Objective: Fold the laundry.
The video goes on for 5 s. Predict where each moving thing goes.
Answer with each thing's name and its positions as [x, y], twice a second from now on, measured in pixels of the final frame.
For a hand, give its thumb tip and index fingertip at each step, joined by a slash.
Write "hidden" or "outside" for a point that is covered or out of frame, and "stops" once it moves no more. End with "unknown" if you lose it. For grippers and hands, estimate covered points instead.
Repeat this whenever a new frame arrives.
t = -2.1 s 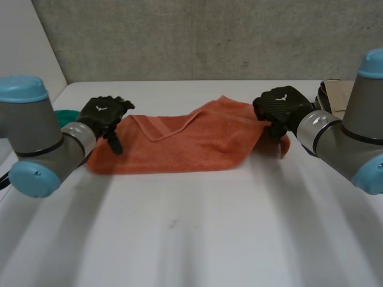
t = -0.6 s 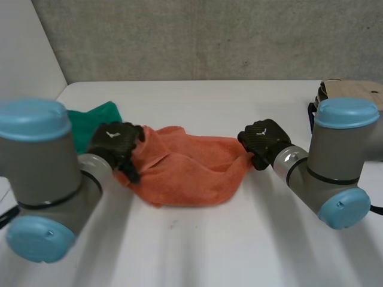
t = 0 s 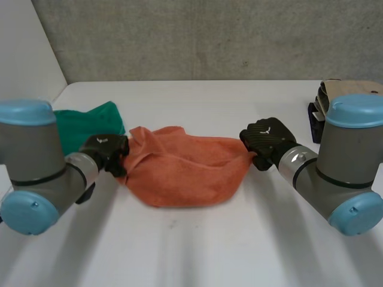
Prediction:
orange towel: [183, 167] [194, 132] [199, 54] [196, 122] [195, 145] [196, 146] [198, 151] [203, 167] [208, 123] [207, 76] [203, 143]
left robot hand: [123, 174]/[126, 157] [102, 106]/[104, 87] [86, 24]/[90, 14] [104, 136]/[108, 125] [106, 164]/[110, 150] [105, 159]/[109, 145] [102, 163]/[108, 148] [94, 183]/[106, 167] [81, 121]/[92, 107] [82, 67]/[88, 54] [107, 176]/[115, 161]
right robot hand: [257, 165]/[249, 150] [305, 114]/[295, 96] [298, 40]/[293, 21] [278, 144]/[265, 117] [277, 162]/[259, 132] [267, 152]/[245, 132] [273, 156]/[258, 142] [308, 172]/[290, 157] [336, 120]/[324, 102] [336, 74]/[331, 52] [314, 167]/[299, 144]

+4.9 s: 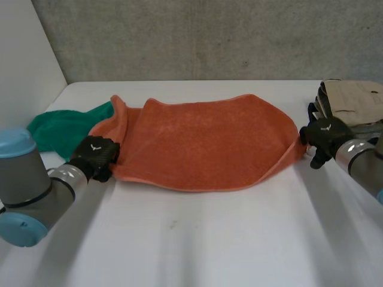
orange towel: [202, 142] [205, 143] [203, 142] [202, 148] [200, 176] [195, 161] [191, 145] stops
left robot hand: [107, 178]/[116, 163] [106, 167]/[112, 153] [106, 163]/[111, 149] [100, 173]/[107, 158] [82, 210]/[94, 192] [90, 199]/[101, 177] [97, 187]/[108, 161] [90, 185]/[102, 160] [80, 185]/[92, 162] [80, 185]/[92, 164] [82, 186]/[94, 167]
right robot hand: [315, 166]/[303, 142] [310, 173]/[284, 149] [312, 182]/[299, 160] [313, 171]/[303, 156] [337, 195]/[322, 183] [325, 180]/[313, 167] [312, 165]/[305, 150] [313, 163]/[306, 148] [318, 164]/[310, 149] stops

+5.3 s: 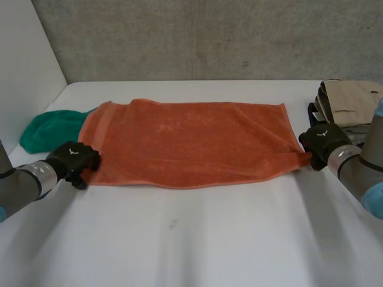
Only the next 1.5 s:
orange towel: [190, 143] [188, 146] [186, 149] [184, 151]
left robot hand: [84, 187]/[95, 168] [81, 193]/[91, 176] [77, 199]/[87, 184] [75, 204]/[84, 191]
right robot hand: [315, 166]/[306, 151] [316, 171]/[306, 156] [317, 175]/[306, 160] [318, 179]/[306, 164]

